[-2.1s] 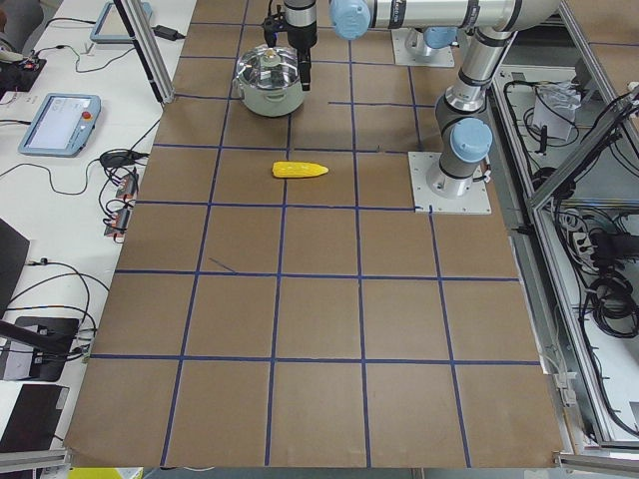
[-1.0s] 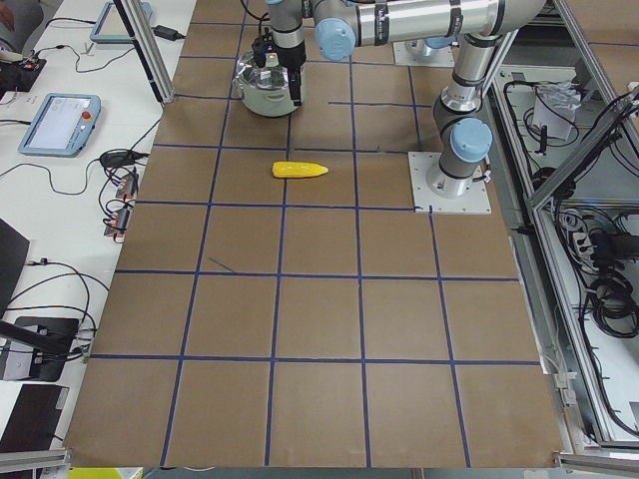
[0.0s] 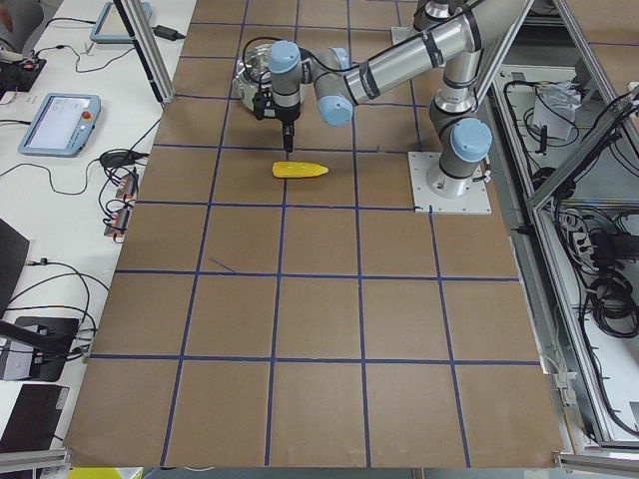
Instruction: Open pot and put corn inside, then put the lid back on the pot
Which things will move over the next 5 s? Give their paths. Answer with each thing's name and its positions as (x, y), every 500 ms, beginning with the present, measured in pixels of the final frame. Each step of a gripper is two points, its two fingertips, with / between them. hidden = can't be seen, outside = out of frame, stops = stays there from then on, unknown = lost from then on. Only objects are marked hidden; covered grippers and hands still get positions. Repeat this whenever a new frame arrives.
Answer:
yellow corn cob: (299, 170) (299, 170) (299, 170) (298, 169) (297, 169) (296, 168) (293, 157) (290, 142) (287, 127) (285, 96) (282, 59)
glass pot lid: (269, 66) (269, 66) (269, 66) (269, 66) (269, 66) (269, 66) (266, 56) (262, 42) (259, 28) (259, 19) (262, 12)
robot's left gripper: (290, 152)/(290, 132) (297, 167)/(296, 146) (295, 171)/(295, 151) (295, 175)/(295, 155) (295, 177)/(294, 157) (292, 173)/(292, 163) (287, 166)/(287, 162) (284, 156)/(284, 152) (282, 137)/(282, 134) (279, 90)/(279, 88) (277, 54)/(277, 51)
robot's right gripper: outside outside (275, 39)/(274, 23) (268, 68)/(270, 52) (271, 73)/(273, 57) (270, 69)/(272, 54) (270, 68)/(272, 56) (266, 61)/(267, 52) (260, 30)/(260, 21) (255, 7)/(255, 0) (258, 8)/(258, 1)

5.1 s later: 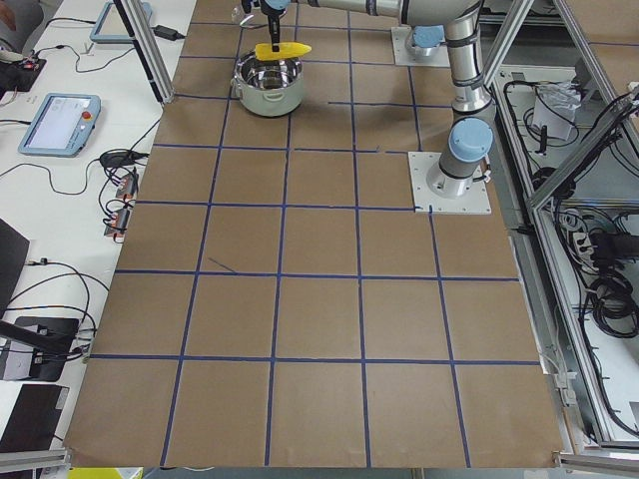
yellow corn cob: (282, 51) (276, 59) (270, 61) (267, 64) (268, 78) stops
glass pot lid: (263, 10) hidden hidden hidden hidden hidden hidden (267, 54) (266, 59) (266, 63) (267, 64)
robot's left gripper: (276, 53)/(275, 51) (272, 64)/(272, 62) (262, 62)/(262, 60) (260, 65)/(259, 57) (258, 68)/(256, 51) (254, 90)/(255, 70) (280, 113)/(281, 92) (286, 113)/(286, 93) (296, 112)/(295, 92) stops
robot's right gripper: (258, 8)/(259, 2) (258, 9)/(259, 2) (258, 9)/(259, 2) (258, 8)/(258, 2) (256, 5)/outside (255, 5)/outside (260, 28)/(261, 19) (268, 54)/(269, 44) (267, 62)/(269, 52) stops

